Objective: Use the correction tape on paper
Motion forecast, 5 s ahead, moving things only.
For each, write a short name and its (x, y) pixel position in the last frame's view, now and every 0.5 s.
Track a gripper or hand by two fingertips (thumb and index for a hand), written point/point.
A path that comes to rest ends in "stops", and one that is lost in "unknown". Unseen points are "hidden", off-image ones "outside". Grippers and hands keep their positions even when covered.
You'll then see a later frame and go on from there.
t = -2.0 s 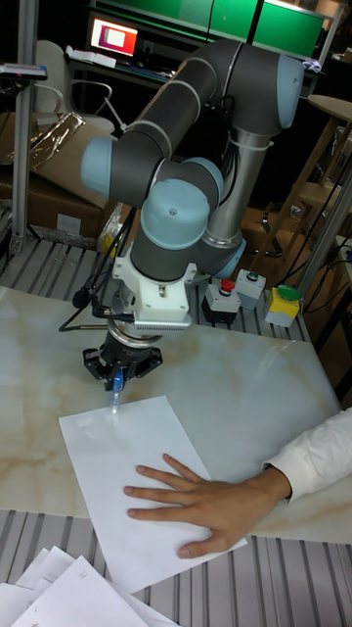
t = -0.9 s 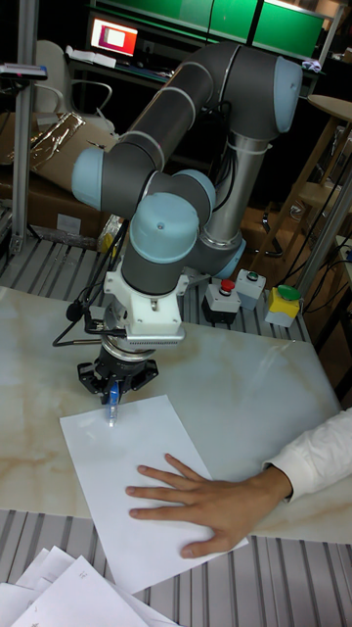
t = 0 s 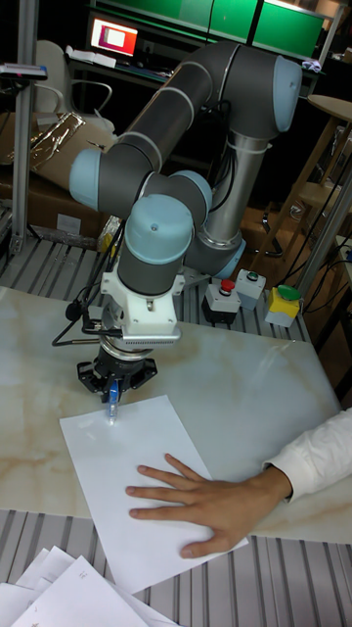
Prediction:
blue correction tape dispenser: (113, 401) (112, 398) (112, 395) (112, 391) (112, 396) (112, 400) (112, 403) (111, 404) (111, 401) (111, 399) (110, 397)
black two-finger gripper: (105, 402)/(119, 402) (103, 398)/(117, 398) (103, 396)/(117, 396) (103, 392)/(118, 392) (103, 396)/(118, 396) (103, 400)/(118, 400) (103, 403)/(118, 403) (102, 404)/(117, 405) (102, 401)/(117, 401) (101, 399)/(116, 399) (101, 397)/(115, 398)

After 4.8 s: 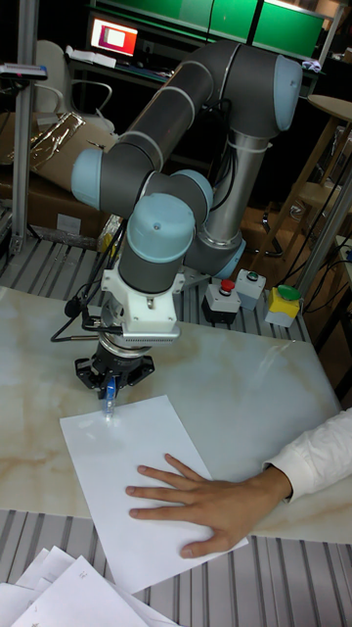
blue correction tape dispenser: (110, 397) (110, 396) (111, 396) (110, 400) (110, 402) (110, 401) (110, 400) (109, 398) (107, 391) (105, 380) (105, 385)
black two-finger gripper: (101, 398)/(115, 398) (101, 397)/(115, 397) (101, 396)/(115, 397) (101, 400)/(115, 401) (101, 402)/(115, 402) (101, 401)/(115, 402) (101, 400)/(115, 401) (100, 399)/(115, 399) (99, 391)/(113, 392) (96, 380)/(110, 381) (96, 386)/(110, 387)

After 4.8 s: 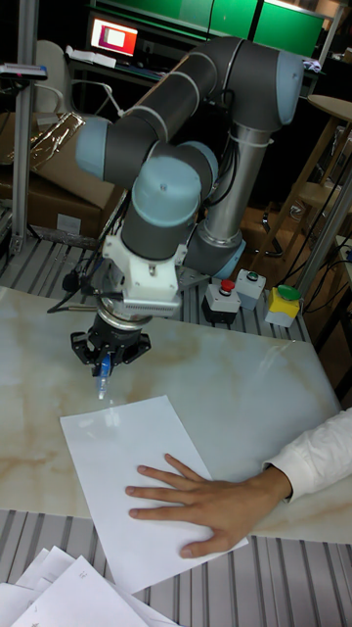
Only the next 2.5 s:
blue correction tape dispenser: (104, 375) (106, 401) (109, 426) (111, 443) (114, 449) (116, 452)
blank white paper sheet: (147, 488) (146, 489) (145, 491) (144, 492) (144, 494) (145, 495)
black two-finger gripper: (95, 375)/(109, 376) (97, 401)/(112, 402) (99, 427)/(114, 428) (99, 445)/(116, 445) (94, 452)/(123, 450) (91, 457)/(127, 453)
human hand: (181, 553)/(130, 513) (185, 550)/(131, 514) (188, 548)/(131, 516) (200, 541)/(147, 516) (249, 519)/(219, 517) (278, 505)/(263, 517)

